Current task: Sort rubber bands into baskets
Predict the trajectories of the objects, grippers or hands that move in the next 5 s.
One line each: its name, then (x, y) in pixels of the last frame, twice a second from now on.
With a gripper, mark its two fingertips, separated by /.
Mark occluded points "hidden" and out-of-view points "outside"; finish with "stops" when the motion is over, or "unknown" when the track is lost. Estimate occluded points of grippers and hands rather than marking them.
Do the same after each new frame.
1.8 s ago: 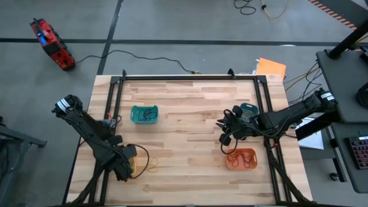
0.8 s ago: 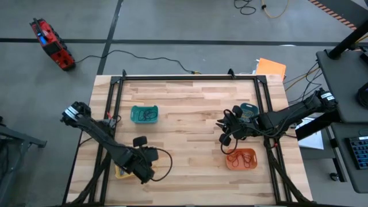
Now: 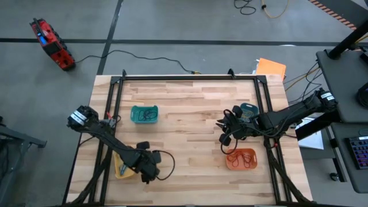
yellow rubber band: hidden hidden hidden hidden hidden hidden (183, 149) (188, 149) (189, 148) (190, 143) hidden
robot's left gripper: (151, 160)/(151, 163) (151, 159)/(151, 163) (151, 160)/(151, 162) (155, 159)/(155, 159) (162, 151)/(162, 151) (172, 145)/(172, 145) (183, 145)/(183, 145) (189, 145)/(189, 145) (191, 147)/(191, 147) (191, 140)/(191, 146) (185, 125)/(186, 135)
robot's right gripper: (216, 123)/(217, 122) (216, 123)/(217, 122) (216, 123)/(217, 122) (216, 123)/(217, 122) (208, 130)/(209, 128) (193, 140)/(193, 135) (186, 150)/(185, 140) (184, 155)/(182, 144) (183, 151)/(182, 146) (183, 148)/(183, 148) (208, 120)/(208, 120)

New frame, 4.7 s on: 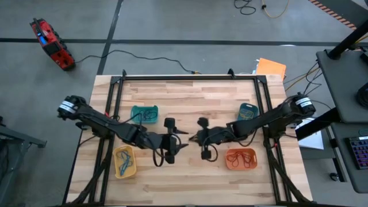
yellow rubber band: (191, 140) hidden (244, 118) (246, 120) (246, 120) (246, 121) hidden hidden (246, 121) stops
robot's left gripper: (189, 134)/(189, 143) (183, 123)/(185, 132) (182, 121)/(184, 130) (181, 120)/(183, 129) (181, 120)/(183, 129) (181, 120)/(184, 129) (184, 125)/(185, 135) (161, 116)/(162, 127) (143, 113)/(144, 122) (138, 107)/(140, 116) (142, 107)/(144, 116)
robot's right gripper: (188, 141)/(188, 141) (223, 110)/(223, 110) (243, 106)/(243, 106) (245, 113)/(247, 112) (243, 115)/(247, 110) (215, 116)/(218, 110) (203, 123)/(204, 114) (215, 130)/(213, 121) (228, 130)/(226, 121) (236, 130)/(234, 121) (237, 130)/(235, 121)

